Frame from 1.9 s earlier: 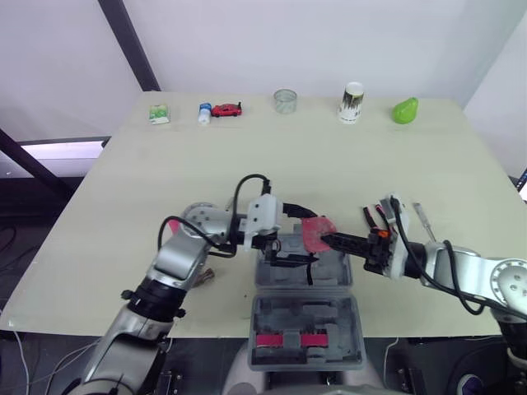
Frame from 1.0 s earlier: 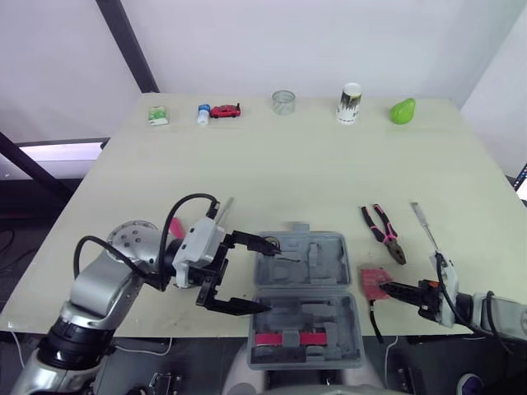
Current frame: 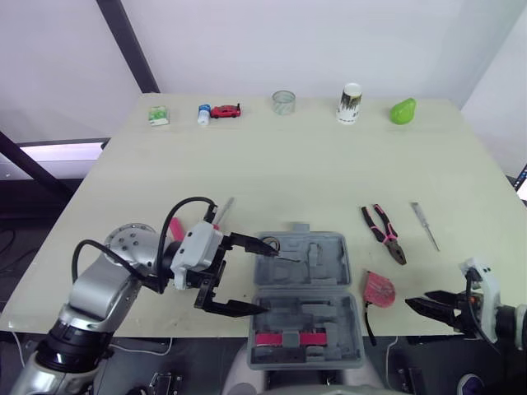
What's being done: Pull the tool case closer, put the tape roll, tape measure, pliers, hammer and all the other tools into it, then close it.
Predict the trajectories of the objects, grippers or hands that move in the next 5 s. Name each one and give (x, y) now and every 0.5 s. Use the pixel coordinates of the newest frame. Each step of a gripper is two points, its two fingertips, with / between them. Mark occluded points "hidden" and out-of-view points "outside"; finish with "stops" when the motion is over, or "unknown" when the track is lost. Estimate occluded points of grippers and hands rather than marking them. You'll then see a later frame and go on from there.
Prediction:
pink tape measure: (379, 290) (379, 290) (379, 290) (377, 272) (376, 255) (360, 241) (344, 243) (337, 249) (328, 252) stops
left gripper: (279, 253)/(269, 310) (278, 250)/(268, 309) (280, 245)/(269, 302) (280, 242)/(273, 297) (281, 240)/(277, 293) (271, 235)/(274, 285) (250, 234)/(255, 281) (244, 234)/(247, 281) (246, 232)/(249, 280) (249, 235)/(253, 281) (250, 234)/(253, 282)
right gripper: (423, 294)/(404, 300) (385, 272)/(374, 306) (382, 274)/(371, 309) (377, 257)/(368, 290) (371, 239)/(364, 271) (353, 225)/(349, 256) (339, 231)/(336, 258) (333, 238)/(330, 262) (324, 240)/(320, 263) (324, 239)/(320, 262) (325, 237)/(322, 255)

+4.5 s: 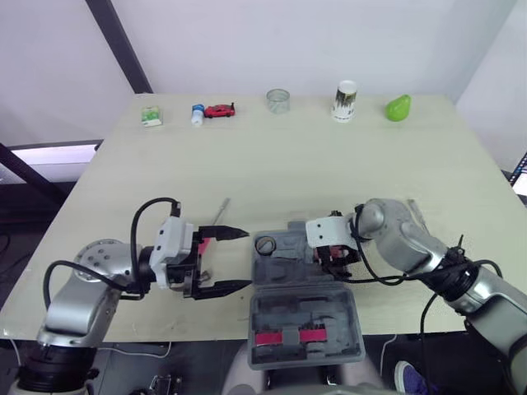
clear tester screwdriver: (420, 222) (420, 222) (420, 222) (420, 222) (420, 222) (412, 229) (416, 230) (422, 226) stops
left gripper: (249, 235)/(253, 281) (250, 234)/(253, 282) (251, 234)/(253, 282) (250, 234)/(252, 282) (245, 235)/(248, 283) (245, 234)/(248, 281) (238, 220)/(247, 263) (186, 211)/(209, 237) (121, 245)/(152, 259) (92, 275)/(126, 283) (153, 231)/(180, 253)
right gripper: (324, 239)/(320, 262) (325, 237)/(322, 255) (326, 235)/(323, 248) (327, 234)/(324, 243) (325, 234)/(322, 244) (318, 239)/(317, 250) (326, 231)/(323, 241) (379, 222)/(373, 228) (461, 253)/(445, 258) (512, 285)/(480, 292) (457, 250)/(428, 263)

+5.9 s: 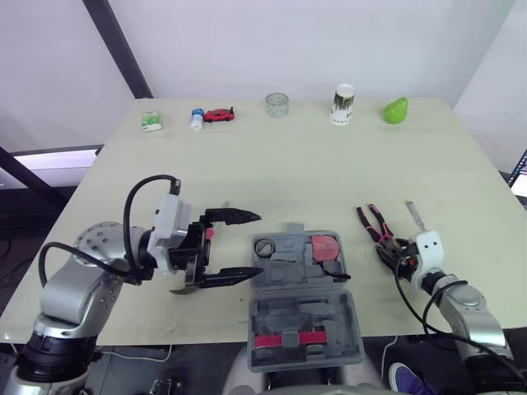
pink and black pliers: (381, 235) (380, 234) (359, 225) (307, 271) (293, 270) (289, 270) stops
left gripper: (262, 217)/(264, 270) (262, 214)/(264, 264) (249, 218)/(252, 267) (218, 234)/(216, 281) (202, 238)/(199, 285) (205, 238)/(202, 285) (209, 238)/(206, 286) (211, 239)/(208, 286) (212, 240)/(209, 287) (190, 250)/(194, 290) (136, 269)/(153, 295)
right gripper: (394, 239)/(376, 246) (390, 239)/(380, 244) (373, 228)/(371, 237) (324, 263)/(322, 272) (310, 264)/(309, 273) (306, 264)/(304, 274) (293, 254)/(292, 275) (282, 253)/(283, 262) (283, 258)/(283, 263) (323, 266)/(318, 272) (421, 280)/(401, 288)

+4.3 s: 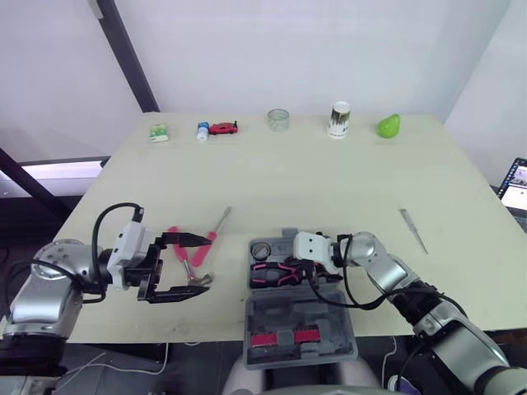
pink tape measure: hidden hidden (319, 247) (321, 247) (322, 248) (322, 248) (322, 248) (322, 248) (324, 241) (327, 233) (324, 225)
pink and black pliers: (287, 274) (286, 273) (286, 272) (287, 272) (288, 272) (288, 272) (288, 272) (288, 272) (291, 264) (293, 254) (292, 245)
grey tool case: (298, 301) (298, 300) (298, 300) (299, 300) (301, 300) (301, 300) (301, 300) (301, 300) (302, 290) (303, 279) (301, 268)
black tape roll: (260, 251) (260, 250) (260, 248) (260, 248) (262, 248) (262, 248) (262, 248) (262, 248) (265, 240) (269, 230) (268, 222)
left gripper: (212, 242)/(210, 288) (158, 261)/(169, 293) (103, 280)/(128, 298) (129, 281)/(150, 298) (205, 273)/(210, 291) (227, 290)/(227, 295) (238, 293)/(238, 296) (246, 294)/(246, 297) (253, 284)/(253, 286) (260, 270)/(260, 273) (261, 260)/(261, 263)
right gripper: (284, 261)/(285, 266) (382, 275)/(368, 282) (479, 288)/(450, 297) (474, 273)/(447, 288) (401, 251)/(388, 270) (362, 280)/(361, 286) (347, 286)/(347, 289) (340, 286)/(340, 288) (339, 278)/(339, 281) (340, 269)/(340, 272) (337, 260)/(337, 261)

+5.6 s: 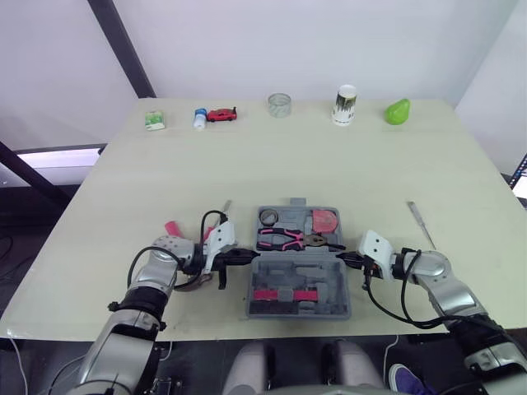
left gripper: (260, 253)/(260, 256) (260, 253)/(260, 256) (260, 253)/(260, 256) (258, 253)/(258, 256) (256, 254)/(256, 256) (252, 255)/(252, 257) (247, 256)/(247, 258) (236, 248)/(236, 250) (176, 245)/(189, 254) (99, 286)/(130, 293) (92, 286)/(126, 293)
right gripper: (335, 255)/(335, 257) (335, 252)/(335, 254) (334, 251)/(334, 254) (333, 253)/(333, 256) (332, 254)/(332, 256) (335, 254)/(335, 257) (337, 255)/(337, 257) (355, 256)/(355, 259) (420, 265)/(418, 267) (509, 292)/(489, 298) (525, 287)/(496, 292)

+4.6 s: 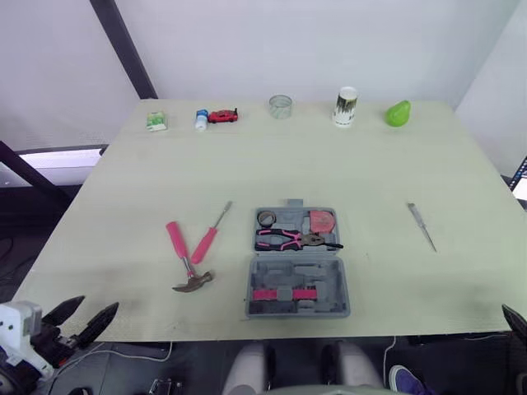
clear tester screwdriver: (422, 225) (422, 225) (422, 225) (422, 225) (420, 225) (417, 223) (422, 221) (339, 231) (284, 252) (280, 259) (282, 260)
left gripper: (85, 296)/(119, 302) (94, 284)/(128, 291) (150, 252)/(175, 274) (206, 221)/(221, 257) (241, 211)/(244, 261) (242, 209)/(243, 261) (238, 206)/(240, 256) (215, 220)/(215, 268) (189, 234)/(190, 281) (183, 238)/(185, 283) (184, 239)/(185, 285)
right gripper: (525, 298)/(502, 304) (525, 284)/(495, 289) (489, 256)/(457, 262) (450, 228)/(418, 235) (431, 220)/(403, 222) (418, 220)/(413, 222) (422, 218)/(417, 221) (341, 228)/(338, 234) (287, 249)/(285, 254) (282, 257)/(281, 261) (285, 258)/(284, 263)

